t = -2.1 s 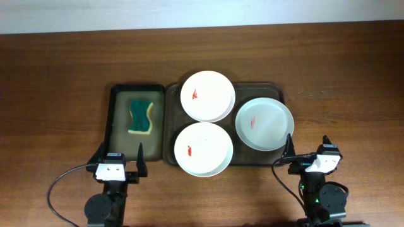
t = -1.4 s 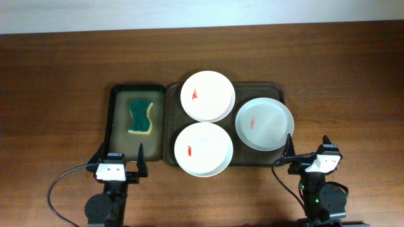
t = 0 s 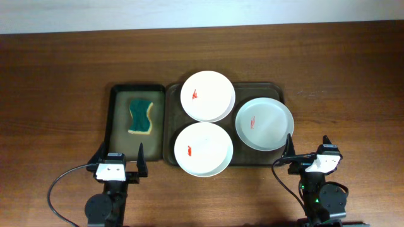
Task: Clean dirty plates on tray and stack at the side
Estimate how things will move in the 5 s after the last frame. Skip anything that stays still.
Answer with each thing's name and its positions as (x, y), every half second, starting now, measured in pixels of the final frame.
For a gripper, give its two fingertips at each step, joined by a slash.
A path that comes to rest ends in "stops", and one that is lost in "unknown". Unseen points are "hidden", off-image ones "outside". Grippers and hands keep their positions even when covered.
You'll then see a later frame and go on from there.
robot's left gripper: (104, 146)/(138, 144) (104, 146)/(138, 144) (103, 141)/(139, 141) (104, 138)/(144, 143) (130, 123)/(148, 121) (125, 109)/(143, 106) (125, 113)/(143, 110) (123, 113)/(145, 110) stops
robot's right gripper: (289, 135)/(323, 136) (289, 135)/(323, 136) (259, 150)/(285, 136) (272, 139)/(302, 135) (252, 143)/(266, 145) (228, 149)/(239, 150) (231, 150)/(232, 150) (224, 148)/(238, 147) (228, 96)/(239, 96) (233, 94)/(238, 95) (229, 98)/(233, 98)

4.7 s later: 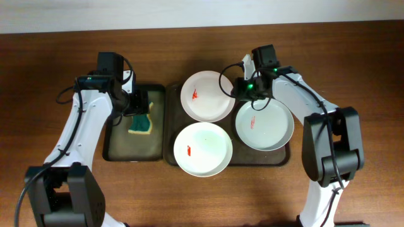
green and yellow sponge: (141, 117) (141, 117) (141, 117) (141, 117) (140, 117) hidden hidden hidden hidden hidden (174, 80)
robot's left gripper: (122, 111)/(146, 107) (122, 111)/(146, 107) (122, 111)/(146, 107) (125, 115)/(146, 112) (138, 117)/(138, 117) (130, 79)/(130, 79) (124, 82)/(124, 82) (124, 85)/(124, 85) (135, 91)/(135, 91) (127, 65)/(127, 65) (169, 81)/(169, 81)
robot's right gripper: (231, 94)/(236, 94) (228, 97)/(232, 97) (231, 96)/(233, 96) (231, 98)/(231, 99) (231, 99)/(231, 99) (226, 99)/(236, 100) (224, 98)/(237, 100) (224, 98)/(237, 100) (227, 99)/(235, 100) (230, 100)/(232, 100) (230, 100)/(230, 100)

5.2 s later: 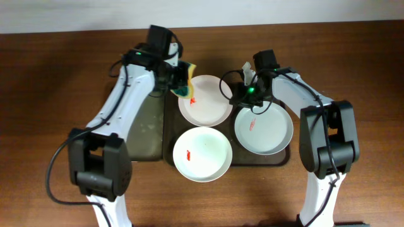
green and yellow sponge: (184, 80) (184, 86) (186, 90) (191, 90) (196, 90) (163, 105) (129, 120) (114, 119) (129, 112) (126, 115) (126, 115)
pale pink plate: (205, 101) (203, 101) (203, 101) (205, 99) (208, 98) (206, 99) (204, 100) (204, 100) (197, 83) (158, 78) (140, 62)
robot's left gripper: (180, 80)/(180, 80) (181, 86)/(181, 86) (183, 88)/(183, 88) (186, 93)/(186, 93) (197, 90)/(197, 90) (182, 73)/(182, 73) (127, 119)/(127, 119) (108, 118)/(108, 118) (126, 114)/(126, 114) (123, 117)/(123, 117) (122, 117)/(122, 117)
robot's right gripper: (230, 102)/(232, 102) (227, 98)/(231, 99) (229, 100)/(230, 100) (229, 100)/(229, 100) (233, 100)/(233, 100) (229, 100)/(230, 100) (225, 99)/(233, 100) (222, 99)/(231, 99) (223, 79)/(224, 79) (179, 74)/(179, 74) (153, 61)/(154, 61)

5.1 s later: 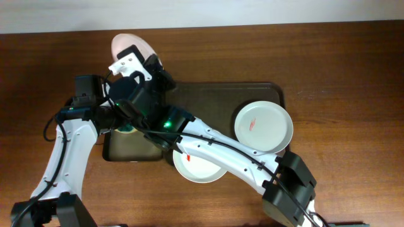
pale pink plate: (137, 59) (190, 66) (242, 73) (284, 83) (308, 95) (313, 98) stops
white plate: (203, 155) (203, 155) (203, 155) (203, 155) (203, 155) (203, 155) (203, 155) (202, 155) (201, 155) (201, 154) (200, 146)
robot's right gripper: (155, 56)/(155, 56) (165, 67)/(165, 67) (185, 68)/(185, 68) (352, 102)/(352, 102) (332, 108)/(339, 114) (295, 92)/(308, 94) (233, 163)/(249, 160) (229, 148)/(236, 147) (226, 150)/(233, 149) (226, 147)/(233, 146) (226, 136)/(226, 136)

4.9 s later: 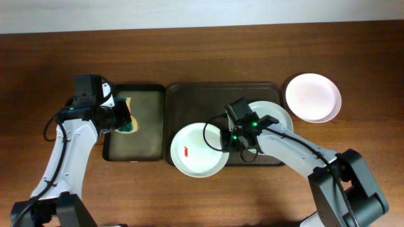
green and yellow sponge: (126, 115) (126, 115) (143, 109) (159, 103) (169, 104) (177, 107) (183, 109) (185, 109) (186, 108) (190, 108) (196, 107)
white plate: (199, 150) (201, 131) (201, 131) (201, 131) (200, 131) (199, 131) (198, 130) (200, 125) (201, 120) (204, 117) (206, 115)
robot's left gripper: (122, 117)/(122, 117) (122, 117)/(122, 117) (123, 115)/(123, 115) (153, 97)/(153, 97) (176, 102)/(176, 102) (176, 106)/(176, 106) (183, 108)/(183, 108) (184, 107)/(184, 107) (185, 105)/(185, 105) (187, 110)/(187, 110) (197, 107)/(197, 107)
robot's right gripper: (226, 144)/(226, 144) (227, 125)/(233, 126) (221, 114)/(236, 111) (217, 119)/(231, 116) (224, 116)/(233, 114) (221, 119)/(224, 119) (218, 117)/(223, 116) (225, 111)/(229, 110) (227, 112)/(228, 112) (228, 112)/(228, 112) (231, 110)/(231, 110)

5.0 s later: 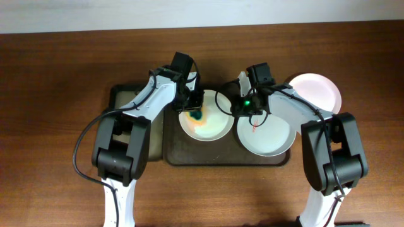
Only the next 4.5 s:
green and yellow sponge: (196, 107) (207, 93) (193, 103) (196, 87) (173, 96) (137, 125) stops
white plate: (206, 115) (204, 115) (204, 115) (204, 115) (204, 115) (202, 115) (199, 115) (198, 96) (161, 84) (148, 61)
robot's left gripper: (197, 107)/(197, 107) (209, 94)/(209, 94) (191, 101)/(191, 101) (194, 83)/(194, 83) (136, 99)/(136, 99) (124, 127)/(146, 123) (100, 108)/(135, 98) stops
robot's right gripper: (231, 110)/(231, 110) (230, 110)/(230, 110) (229, 111)/(229, 111) (229, 110)/(229, 110) (223, 110)/(233, 110) (223, 111)/(233, 111) (221, 115)/(224, 115) (225, 89)/(225, 89) (190, 78)/(190, 78) (163, 56)/(164, 56)

